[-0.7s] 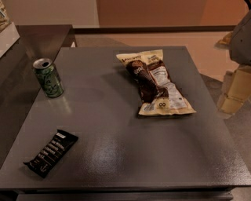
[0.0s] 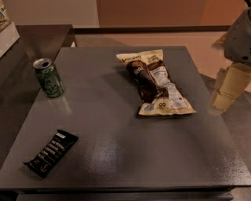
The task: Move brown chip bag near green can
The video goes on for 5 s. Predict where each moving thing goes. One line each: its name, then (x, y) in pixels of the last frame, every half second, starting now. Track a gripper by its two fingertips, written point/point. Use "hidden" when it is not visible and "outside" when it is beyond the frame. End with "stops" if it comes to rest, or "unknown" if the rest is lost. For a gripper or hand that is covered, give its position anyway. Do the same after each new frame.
brown chip bag: (155, 83) (155, 83) (155, 83) (155, 83) (155, 83) (155, 83) (156, 82) (150, 77) (145, 71) (136, 65) (120, 57)
robot gripper: (214, 112)/(213, 46) (192, 106)/(206, 51) (170, 100)/(198, 55) (153, 95)/(190, 63) (145, 95)/(184, 73) (142, 96)/(177, 80) (146, 99)/(166, 87) (145, 91)/(160, 82) (143, 84)/(154, 77) (137, 76)/(145, 72) (122, 67)/(130, 64)

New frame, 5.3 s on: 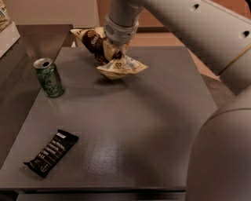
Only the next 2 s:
brown chip bag: (109, 53) (92, 50) (77, 51) (75, 56) (73, 60)
robot gripper: (111, 62)/(118, 58) (94, 59)/(101, 56) (79, 59)/(87, 57) (77, 63)/(85, 61) (75, 67)/(82, 65)

